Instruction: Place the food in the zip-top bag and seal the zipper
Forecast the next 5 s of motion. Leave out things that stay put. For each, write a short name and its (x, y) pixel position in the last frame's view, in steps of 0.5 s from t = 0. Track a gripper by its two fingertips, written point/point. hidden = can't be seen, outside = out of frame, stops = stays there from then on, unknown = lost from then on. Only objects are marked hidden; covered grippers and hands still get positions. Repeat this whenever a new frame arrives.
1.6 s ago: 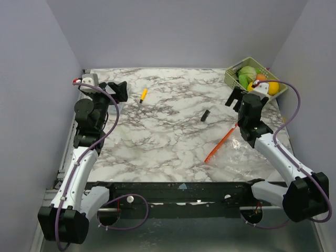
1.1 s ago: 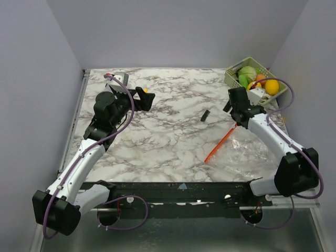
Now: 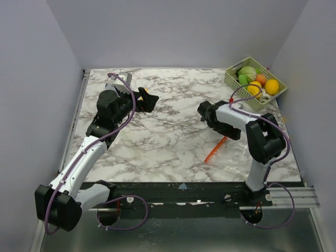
clear zip-top bag with orange zipper: (244, 155) (241, 154) (238, 153) (232, 149) (207, 130) (189, 120) (178, 113) (172, 113) (173, 113) (181, 103) (186, 103)
robot's left gripper: (142, 93)/(158, 96) (145, 95)/(161, 97) (148, 97)/(163, 98) (153, 98)/(166, 100) (163, 105)/(174, 107) (170, 107)/(179, 112) (166, 102)/(176, 108) (167, 108)/(177, 113) (165, 103)/(166, 103) (168, 85)/(168, 85) (179, 93)/(179, 93)
robot's right gripper: (226, 131)/(240, 138) (229, 135)/(238, 140) (232, 137)/(234, 138) (225, 128)/(225, 128) (199, 110)/(199, 110) (187, 104)/(187, 104) (177, 100)/(177, 100) (177, 106)/(177, 106) (183, 103)/(183, 103) (196, 92)/(196, 92) (195, 94)/(200, 96)

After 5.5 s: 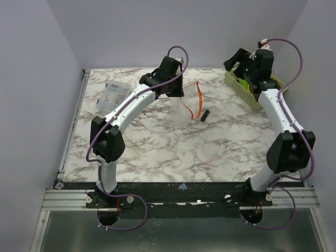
clear zip-top bag with orange zipper: (186, 105) (186, 107) (185, 108) (184, 109) (184, 109) (185, 110) (183, 109) (179, 110) (178, 111) (180, 110) (181, 111)
green cabbage: hidden hidden hidden hidden hidden (249, 62) (236, 70) (212, 91) (200, 106) (199, 107) (198, 109)
robot's left gripper: (183, 95)/(183, 95) (186, 99)/(187, 99) (187, 99)/(187, 99) (187, 100)/(187, 100) (188, 100)/(188, 100) (189, 101)/(189, 101) (187, 97)/(187, 97) (185, 100)/(185, 100) (187, 100)/(187, 100) (190, 97)/(191, 97) (195, 99)/(195, 99)
robot's right gripper: (225, 63)/(238, 70) (237, 62)/(253, 67) (240, 69)/(256, 72) (245, 71)/(253, 73) (250, 64)/(258, 66) (256, 54)/(264, 57) (237, 64)/(243, 68) (211, 86)/(213, 87) (201, 102)/(202, 101) (200, 103)/(202, 105) (196, 102)/(200, 107)

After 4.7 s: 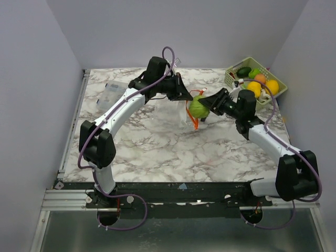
clear zip-top bag with orange zipper: (180, 110) (181, 111) (183, 111) (184, 112) (189, 111) stops
green cabbage: (199, 107) (197, 109) (195, 112) (189, 115) (188, 118) (183, 120) (180, 121) (180, 120) (182, 122) stops
robot's left gripper: (192, 98)/(192, 98) (195, 100)/(196, 99) (198, 103)/(198, 103) (195, 100)/(195, 100) (194, 97)/(194, 97) (194, 95)/(194, 95) (192, 98)/(192, 98) (189, 98)/(189, 98) (190, 98)/(190, 98) (191, 99)/(191, 99) (190, 103)/(190, 103)
robot's right gripper: (200, 101)/(203, 104) (192, 104)/(196, 107) (194, 108)/(199, 112) (188, 108)/(192, 111) (189, 102)/(200, 108) (199, 97)/(215, 101) (208, 101)/(225, 105) (237, 78)/(253, 87) (245, 73)/(260, 81) (248, 79)/(263, 86) (253, 85)/(263, 89)

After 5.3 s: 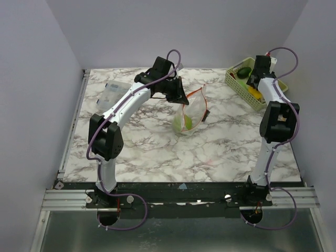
clear zip-top bag with orange zipper: (190, 112) (190, 112) (189, 112) (188, 111) (188, 111) (188, 111) (188, 111) (187, 110) (186, 102) (182, 108) (181, 110)
yellow pear: (255, 90) (238, 83) (210, 100) (203, 99) (189, 95) (193, 104) (189, 121) (187, 122) (184, 115) (181, 121) (180, 122)
robot's left gripper: (188, 103)/(188, 103) (187, 104)/(187, 104) (189, 103)/(189, 103) (189, 102)/(189, 102) (188, 100)/(189, 100) (185, 98)/(186, 98) (186, 97)/(186, 97) (185, 97)/(186, 97) (180, 90)/(180, 90) (179, 93)/(179, 93) (176, 101)/(176, 101)
robot's right gripper: (254, 84)/(262, 88) (238, 74)/(246, 79) (208, 95)/(214, 100) (209, 89)/(214, 90) (188, 89)/(191, 84) (189, 95)/(197, 89) (194, 83)/(207, 81) (190, 112)/(196, 113) (192, 103)/(192, 103) (188, 102)/(188, 102) (186, 111)/(186, 111)

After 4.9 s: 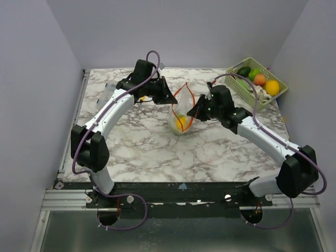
clear zip-top bag with orange zipper: (182, 110) (177, 110) (175, 110) (166, 109) (169, 114) (170, 115) (171, 116) (172, 117) stops
green cabbage: (178, 124) (178, 125) (181, 125) (156, 122) (160, 124) (160, 125) (161, 125) (162, 125) stops
yellow pear: (180, 122) (178, 122) (176, 123) (163, 121) (166, 126) (167, 127) (168, 128) (169, 128) stops
white oyster mushroom: (259, 93) (259, 93) (259, 93) (259, 93) (259, 93) (259, 93) (259, 93) (260, 93) (260, 93) (260, 93) (260, 82)
orange-pink peach: (260, 79) (260, 79) (260, 79) (260, 79) (260, 79) (260, 79) (260, 79) (260, 79) (260, 79) (260, 79) (253, 87)
robot's left gripper: (177, 101)/(177, 101) (167, 101)/(174, 99) (163, 106)/(165, 106) (165, 99)/(165, 99) (171, 104)/(171, 104) (175, 104)/(176, 104) (177, 109)/(177, 109) (178, 107)/(178, 107) (179, 108)/(179, 108) stops
robot's right gripper: (188, 113)/(188, 113) (181, 104)/(181, 104) (180, 104)/(180, 104) (182, 101)/(186, 101) (210, 85)/(216, 87) (248, 79)/(257, 84) (258, 83)/(271, 89) (256, 89)/(266, 94) (259, 93)/(263, 94) (261, 91)/(263, 92) (263, 79)/(265, 80)

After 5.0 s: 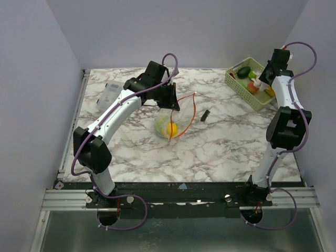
clear zip-top bag with orange zipper: (174, 118) (174, 118) (178, 117) (179, 117) (179, 118) (181, 118) (182, 117) (182, 118) (183, 119) stops
green cabbage: (164, 125) (164, 125) (168, 127) (170, 127) (172, 129) (172, 129) (173, 129) (173, 129) (175, 131) (176, 133) (176, 134)
yellow pear: (171, 129) (171, 129) (175, 129) (176, 129) (178, 130) (179, 129) (181, 128) (182, 128) (184, 130) (185, 132) (186, 132)
white oyster mushroom: (260, 82) (246, 81) (213, 94) (198, 97) (183, 112) (186, 110) (188, 110) (187, 112) (186, 114) (184, 117) (183, 118)
yellow lemon: (271, 90) hidden hidden hidden (260, 98) stops
robot's left gripper: (180, 109)/(180, 109) (180, 109)/(180, 109) (180, 106)/(180, 106) (180, 106)/(180, 106) (178, 109)/(178, 109) (180, 107)/(180, 107) (179, 107)/(179, 107) (179, 104)/(179, 104) (186, 105)/(186, 105) (188, 109)/(188, 109) (183, 108)/(184, 108)
robot's right gripper: (263, 79)/(266, 81) (252, 82)/(255, 83) (217, 93)/(219, 94) (200, 99)/(201, 98) (191, 111)/(191, 110) (191, 109)/(193, 108) (196, 110)/(199, 109) (196, 111)/(199, 110) (193, 108)/(196, 108) (185, 108)/(190, 108) (190, 109)/(202, 109)

